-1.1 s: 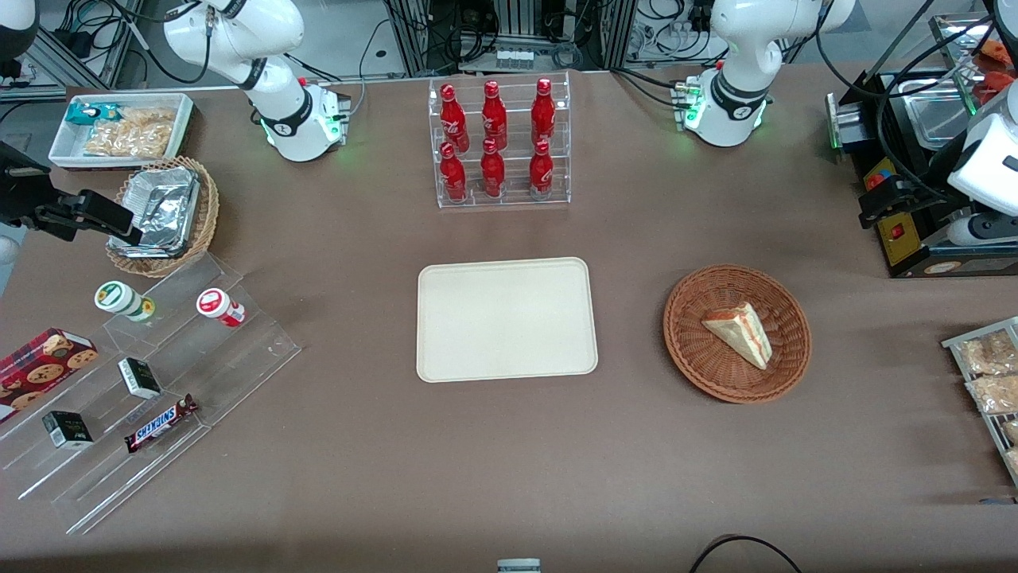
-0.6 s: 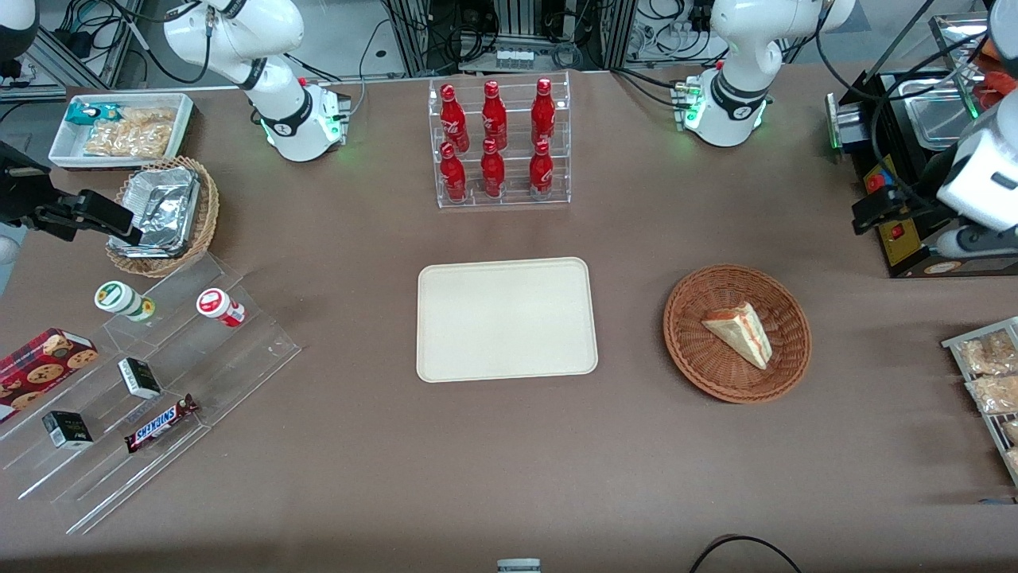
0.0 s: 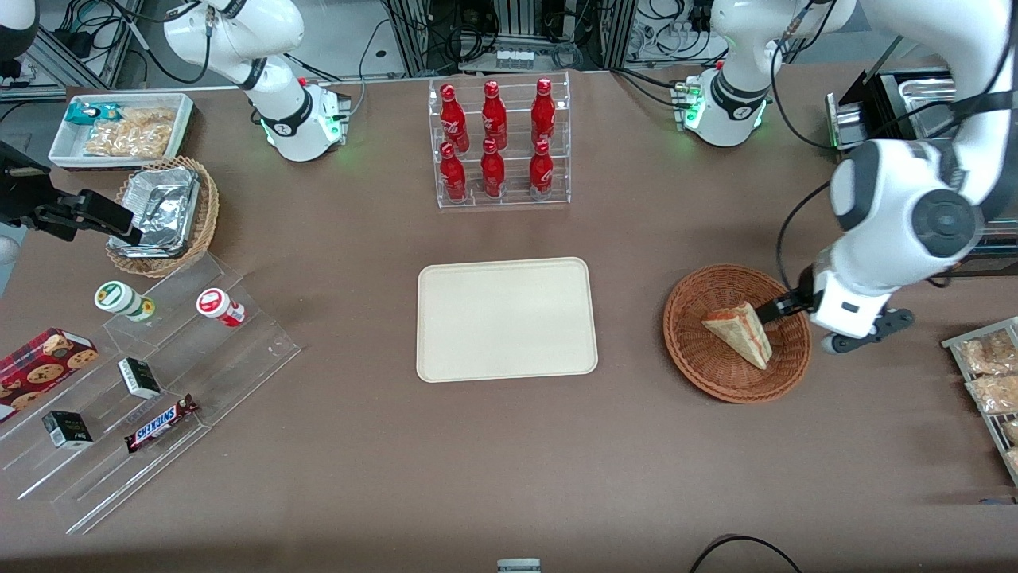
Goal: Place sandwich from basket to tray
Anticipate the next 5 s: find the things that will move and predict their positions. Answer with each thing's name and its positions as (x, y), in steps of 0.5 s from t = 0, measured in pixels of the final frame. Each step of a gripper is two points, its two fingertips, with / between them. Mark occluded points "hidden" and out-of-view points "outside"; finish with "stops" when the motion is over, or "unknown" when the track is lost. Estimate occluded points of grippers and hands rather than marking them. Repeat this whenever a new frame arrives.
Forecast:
triangular sandwich: (740, 333) (740, 333) (740, 333) (749, 332) (688, 328) (594, 322) (519, 317) (508, 314) stops
gripper: (766, 316)/(810, 298) (737, 324)/(766, 294) (727, 332)/(753, 304) (738, 329)/(748, 318) (705, 305)/(716, 298) (579, 283)/(587, 281) (509, 289)/(516, 288) (503, 292)/(509, 292) (493, 297)/(518, 295) (525, 290)/(574, 277) (686, 286)/(738, 263)

